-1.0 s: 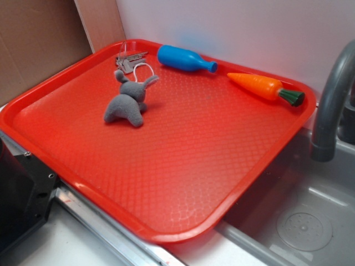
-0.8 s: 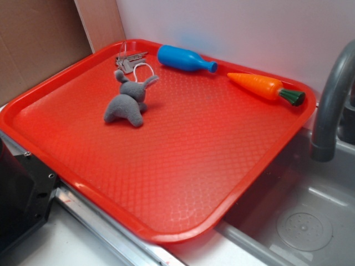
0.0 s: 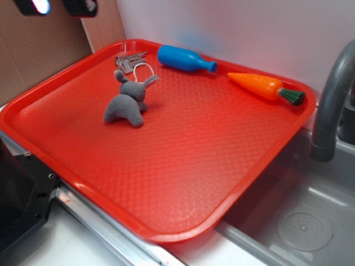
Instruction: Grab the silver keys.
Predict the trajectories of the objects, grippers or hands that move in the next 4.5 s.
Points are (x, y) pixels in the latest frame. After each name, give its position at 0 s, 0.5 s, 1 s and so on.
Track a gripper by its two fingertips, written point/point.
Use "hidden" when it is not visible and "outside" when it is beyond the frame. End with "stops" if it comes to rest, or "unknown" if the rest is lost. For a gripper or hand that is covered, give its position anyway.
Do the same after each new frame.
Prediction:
silver keys: (129, 61) (129, 61) (129, 61) (129, 61) (129, 61) (129, 61) (126, 61) (123, 60) (114, 61) (103, 60)
robot's right gripper: (45, 19)/(84, 20) (59, 21)/(97, 21) (67, 30)/(104, 28) (86, 53)/(123, 49) (105, 58)/(139, 58) (105, 58)/(139, 57) (101, 60)/(134, 60) (103, 59)/(127, 59) (108, 60)/(120, 61) (98, 45)/(107, 45)

